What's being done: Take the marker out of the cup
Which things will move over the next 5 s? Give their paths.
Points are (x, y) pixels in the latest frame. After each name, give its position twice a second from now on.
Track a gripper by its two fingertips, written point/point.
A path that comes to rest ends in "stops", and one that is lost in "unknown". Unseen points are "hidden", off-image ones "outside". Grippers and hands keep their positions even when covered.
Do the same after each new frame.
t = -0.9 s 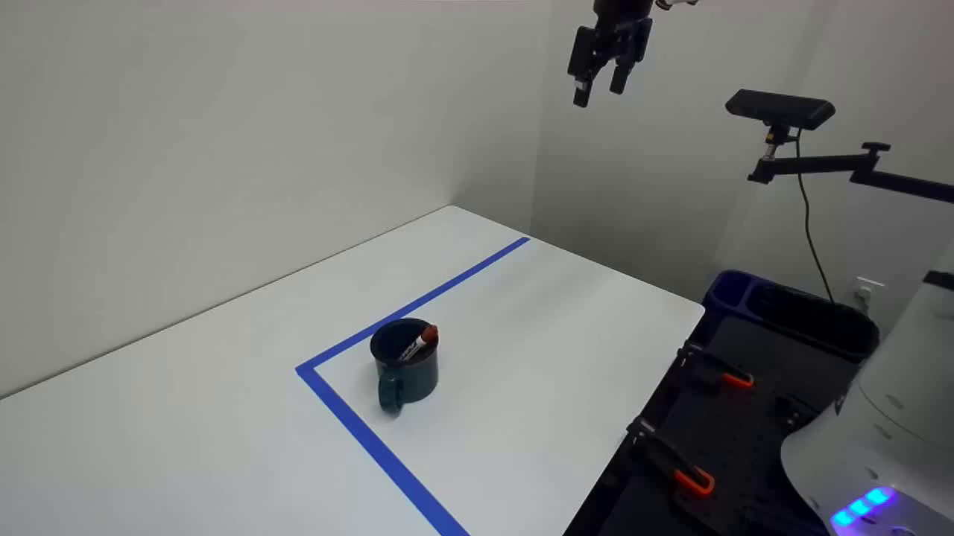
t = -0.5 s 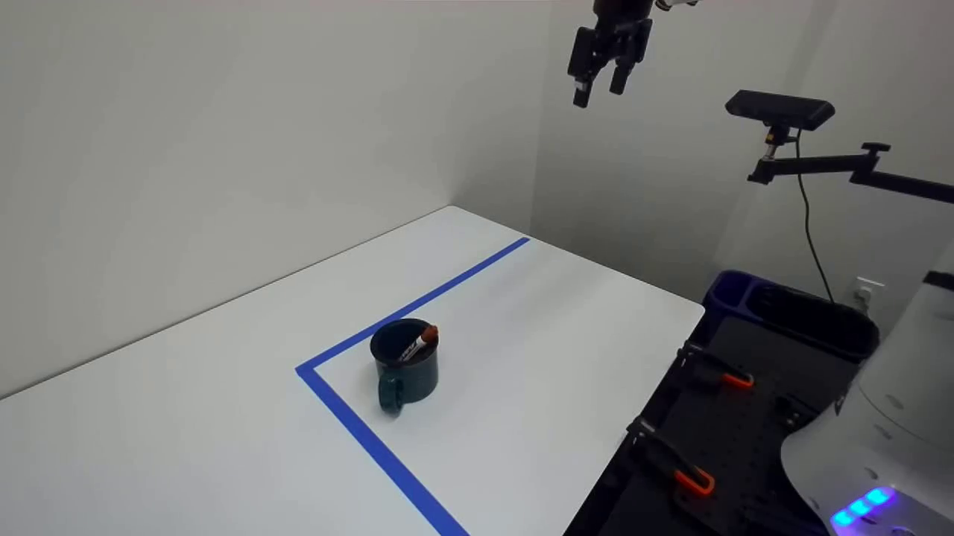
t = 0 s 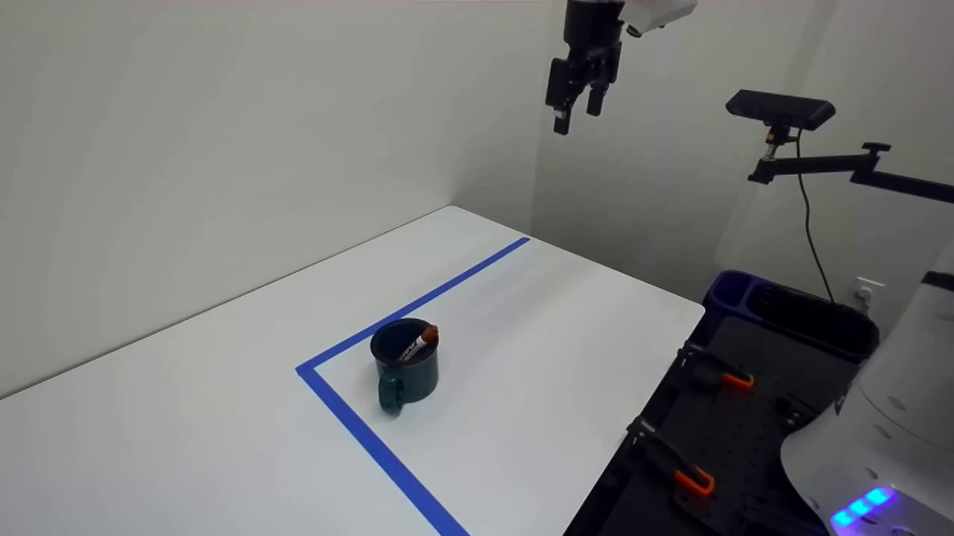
red-capped marker: (414, 347) (414, 347) (414, 347) (414, 347) (414, 347) (414, 347) (414, 347) (401, 349) (398, 350) (389, 333) (388, 284)
dark green mug: (404, 363) (404, 363) (404, 363) (404, 363) (404, 363) (404, 363) (404, 363) (395, 357) (394, 356) (389, 357) (385, 359)
gripper: (590, 114)/(561, 131) (535, 174)/(520, 207) (493, 245)/(494, 289) (450, 264)/(459, 308) (419, 294)/(432, 334) (413, 308)/(425, 348) (416, 323)/(425, 356) (417, 335)/(420, 345) (416, 334)/(418, 343) (406, 317)/(408, 326) (408, 262)/(409, 271)

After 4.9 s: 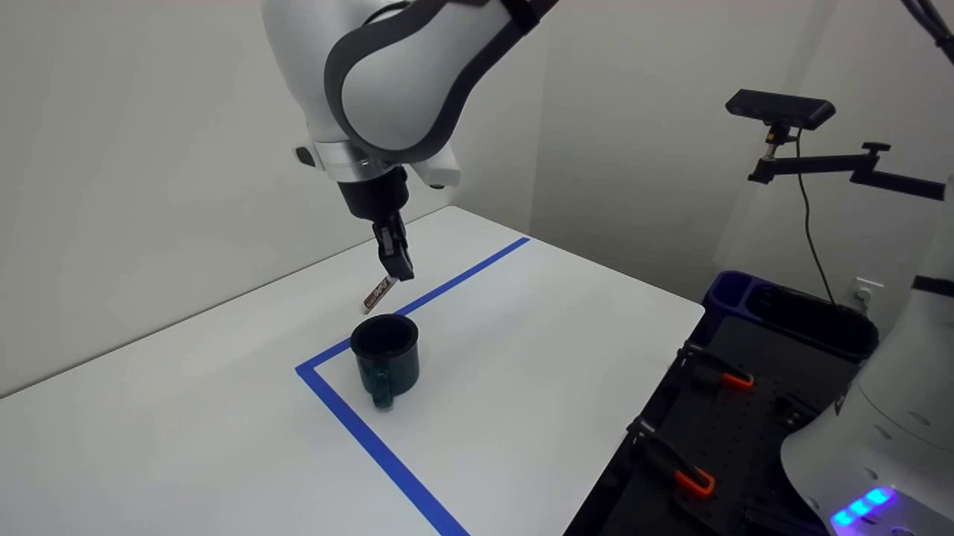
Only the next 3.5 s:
red-capped marker: (383, 289) (421, 250) (442, 284) (450, 313) (442, 321) (444, 326) (446, 330) (447, 333)
gripper: (404, 270)/(405, 279) (440, 233)/(440, 241) (468, 262)/(467, 269) (469, 309)/(469, 316) (465, 314)/(464, 321) (473, 329)/(472, 336) (470, 326)/(466, 341) (460, 295)/(451, 323)

